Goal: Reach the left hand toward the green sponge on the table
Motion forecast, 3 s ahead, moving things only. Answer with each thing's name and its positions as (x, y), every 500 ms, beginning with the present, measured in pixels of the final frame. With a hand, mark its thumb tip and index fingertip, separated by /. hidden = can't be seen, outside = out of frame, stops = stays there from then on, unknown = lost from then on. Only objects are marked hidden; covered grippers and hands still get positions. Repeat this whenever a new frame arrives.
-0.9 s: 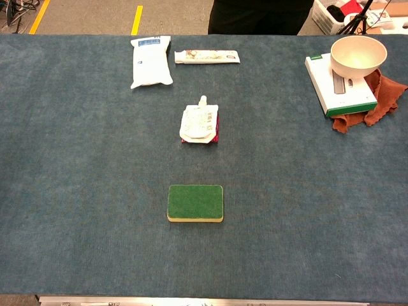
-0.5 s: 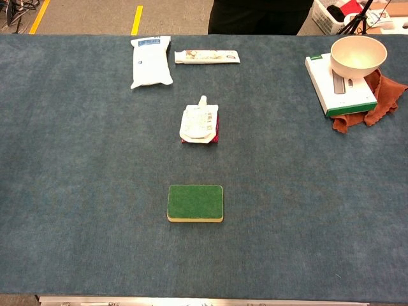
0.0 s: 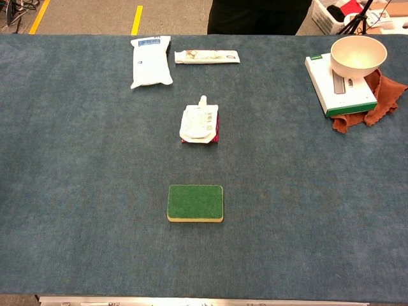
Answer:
left robot hand: outside outside (10, 150)/(9, 91) (37, 134)/(52, 90) (52, 112)/(97, 76) (18, 102)/(114, 67) (0, 103)/(111, 68)

